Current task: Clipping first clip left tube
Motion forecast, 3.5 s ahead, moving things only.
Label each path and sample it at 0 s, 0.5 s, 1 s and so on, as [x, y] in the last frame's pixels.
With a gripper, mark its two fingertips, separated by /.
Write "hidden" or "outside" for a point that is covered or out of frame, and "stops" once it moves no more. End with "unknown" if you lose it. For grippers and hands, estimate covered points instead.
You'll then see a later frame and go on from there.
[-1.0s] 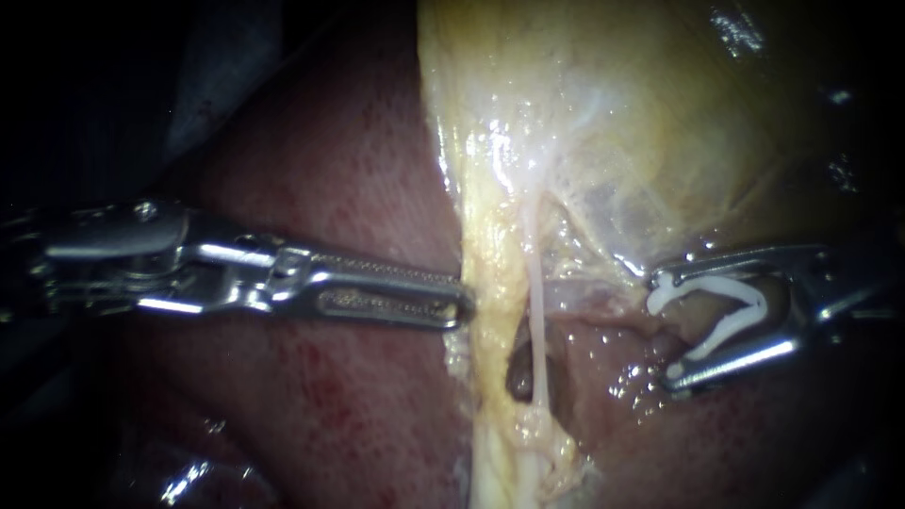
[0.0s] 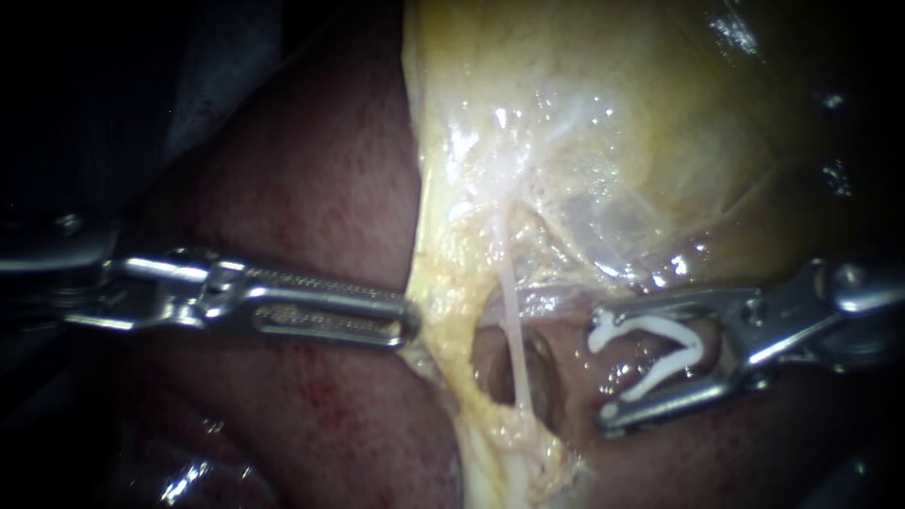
white surgical clip: [646, 361] [585, 378] [525, 396] [499, 399] [471, 413] [451, 422] [446, 427] [455, 420]
right gripper: [594, 318]/[602, 426] [539, 337]/[537, 440] [484, 356]/[471, 454] [456, 364]/[452, 452] [431, 381]/[426, 467] [412, 395]/[405, 469] [406, 413]/[403, 456] [414, 416]/[416, 438]

